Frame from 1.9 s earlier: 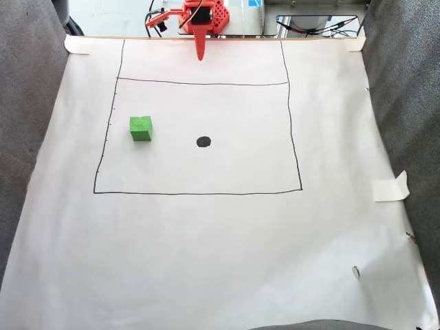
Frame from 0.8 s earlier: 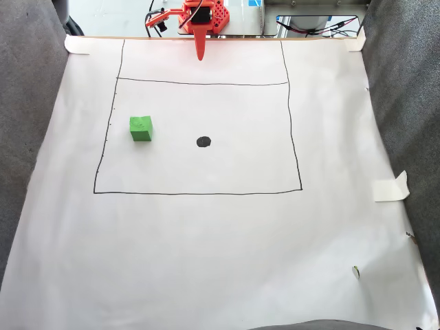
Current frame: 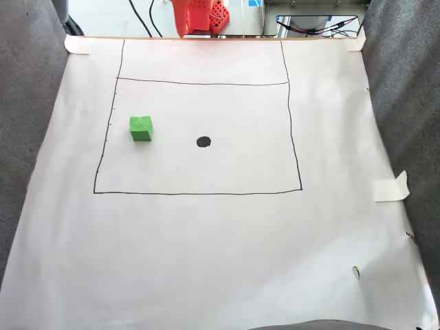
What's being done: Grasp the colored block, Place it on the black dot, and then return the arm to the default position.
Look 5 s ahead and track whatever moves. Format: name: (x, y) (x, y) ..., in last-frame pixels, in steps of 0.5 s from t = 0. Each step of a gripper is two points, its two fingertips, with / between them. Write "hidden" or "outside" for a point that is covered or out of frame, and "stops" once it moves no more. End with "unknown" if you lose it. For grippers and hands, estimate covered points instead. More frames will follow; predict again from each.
green block: (141, 129) (141, 129) (141, 129) (141, 129) (141, 129) (141, 129) (141, 129) (141, 129) (141, 129) (142, 126) (137, 120)
gripper: (183, 37)/(183, 37) (152, 59)/(152, 59) (140, 84)/(140, 84) (140, 110)/(139, 110) (146, 119)/(146, 119) (145, 114)/(138, 126) (152, 105)/(143, 129) (145, 112)/(134, 135) (149, 120)/(139, 143) (152, 120)/(147, 130) (147, 117)/(143, 124)

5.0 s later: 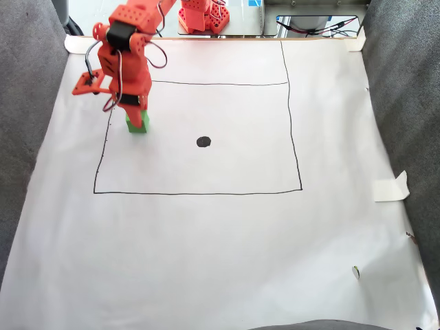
green block: (137, 120) (168, 113) (199, 105) (200, 119) (199, 130) (201, 135) stops
gripper: (147, 117)/(143, 124) (177, 104)/(175, 110) (205, 100)/(203, 107) (206, 113)/(205, 120) (205, 125)/(204, 132) (207, 130)/(206, 137) (208, 131)/(206, 138) (208, 132)/(206, 139) (208, 129)/(206, 149) (208, 119)/(204, 151) (207, 82)/(203, 101)

